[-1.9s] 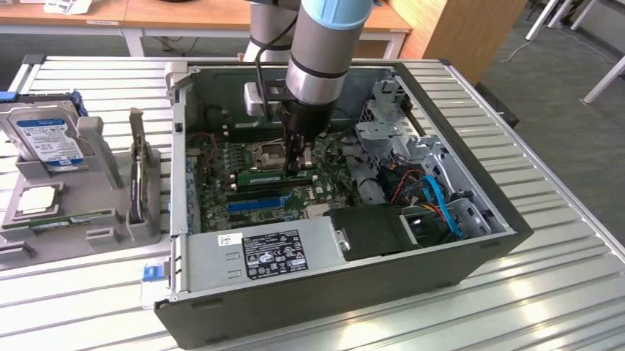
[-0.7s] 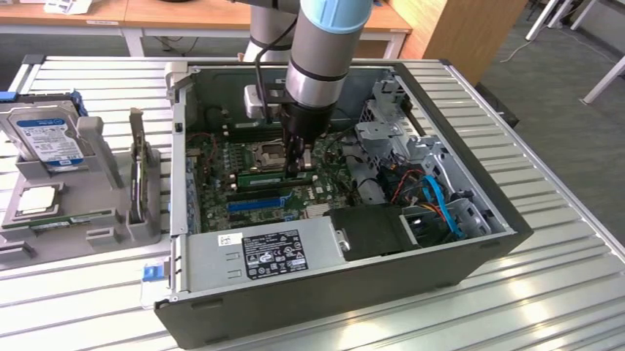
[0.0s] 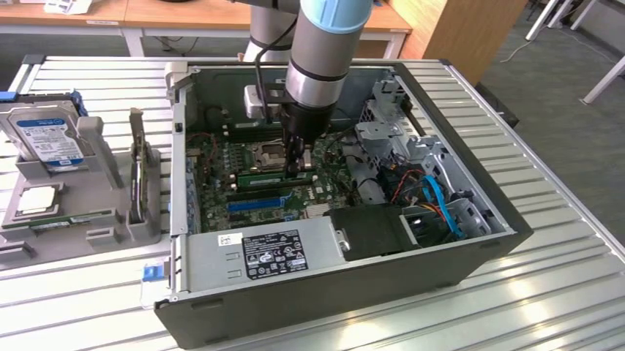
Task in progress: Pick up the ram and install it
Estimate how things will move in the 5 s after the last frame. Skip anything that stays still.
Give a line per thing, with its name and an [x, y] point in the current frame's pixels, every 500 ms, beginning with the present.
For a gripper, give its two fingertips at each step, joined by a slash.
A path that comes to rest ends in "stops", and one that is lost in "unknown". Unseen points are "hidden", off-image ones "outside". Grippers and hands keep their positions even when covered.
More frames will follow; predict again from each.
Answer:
gripper: [288, 175]/[288, 176] [288, 173]/[289, 178] [287, 171]/[289, 180] [287, 170]/[289, 179] [288, 167]/[290, 176] [288, 162]/[291, 172] [289, 157]/[292, 167] [290, 152]/[293, 162] [291, 147]/[294, 156] [292, 142]/[295, 151] [293, 138]/[296, 147]

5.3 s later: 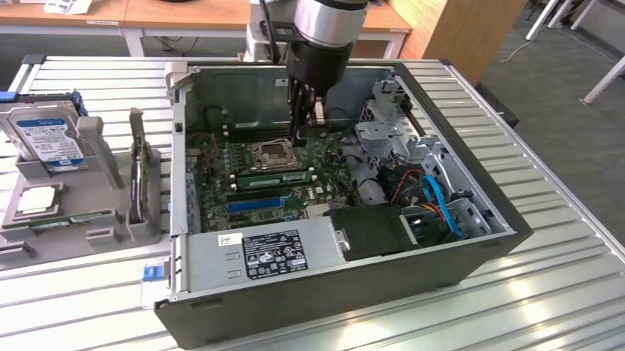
gripper: [293, 136]/[296, 145] [294, 132]/[297, 141] [295, 128]/[298, 138] [295, 125]/[298, 134] [296, 124]/[298, 134] stops

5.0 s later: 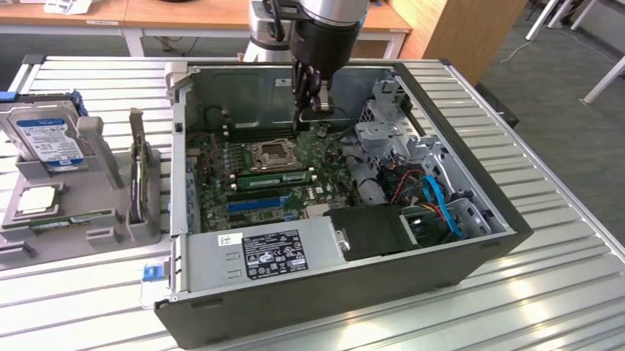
gripper: [298, 129]/[298, 129] [302, 128]/[302, 128] [304, 128]/[304, 128] [305, 128]/[305, 128] [306, 128]/[306, 128] [307, 128]/[308, 128] [309, 128]/[309, 128] [309, 128]/[309, 128] [309, 131]/[309, 131] [310, 134]/[310, 134] [310, 138]/[310, 138]

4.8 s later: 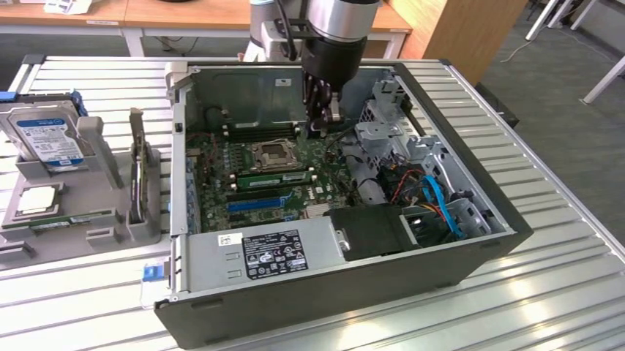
gripper: [310, 136]/[310, 136] [310, 139]/[310, 139] [310, 139]/[310, 139] [310, 139]/[310, 139] [308, 140]/[308, 140] [308, 140]/[308, 140] [308, 143]/[308, 143] [307, 146]/[307, 146] [306, 149]/[306, 149] [306, 152]/[306, 152] [305, 156]/[305, 156]

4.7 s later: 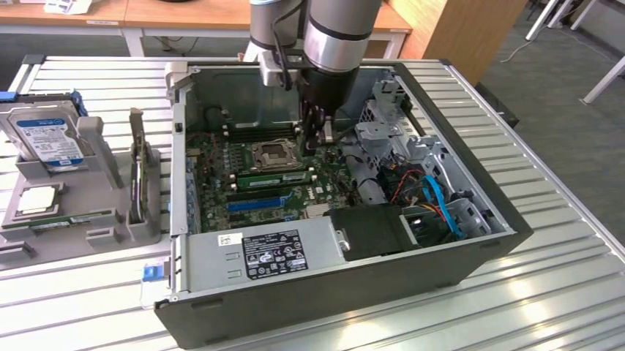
gripper: [306, 154]/[306, 154] [305, 157]/[305, 157] [304, 160]/[304, 160] [304, 162]/[304, 162] [304, 164]/[304, 164] [304, 166]/[304, 166] [307, 166]/[307, 166] stops

